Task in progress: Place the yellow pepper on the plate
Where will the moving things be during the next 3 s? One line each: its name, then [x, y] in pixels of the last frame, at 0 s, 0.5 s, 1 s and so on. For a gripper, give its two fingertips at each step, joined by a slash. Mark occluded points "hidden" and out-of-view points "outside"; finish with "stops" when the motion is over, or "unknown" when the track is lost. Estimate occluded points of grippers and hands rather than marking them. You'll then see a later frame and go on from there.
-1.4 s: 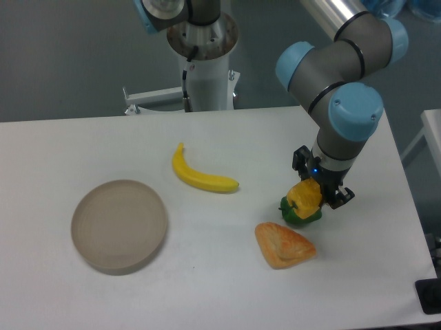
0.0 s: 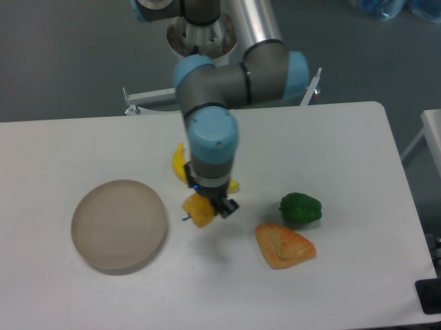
yellow pepper: [201, 208] [154, 212] [137, 218] [125, 223] stops
gripper: [215, 208]/[208, 201] [160, 213]/[154, 205] [131, 224]/[123, 212] [132, 231]/[113, 202] [188, 233]/[161, 207] [276, 212]/[247, 185] [312, 202]/[284, 174]

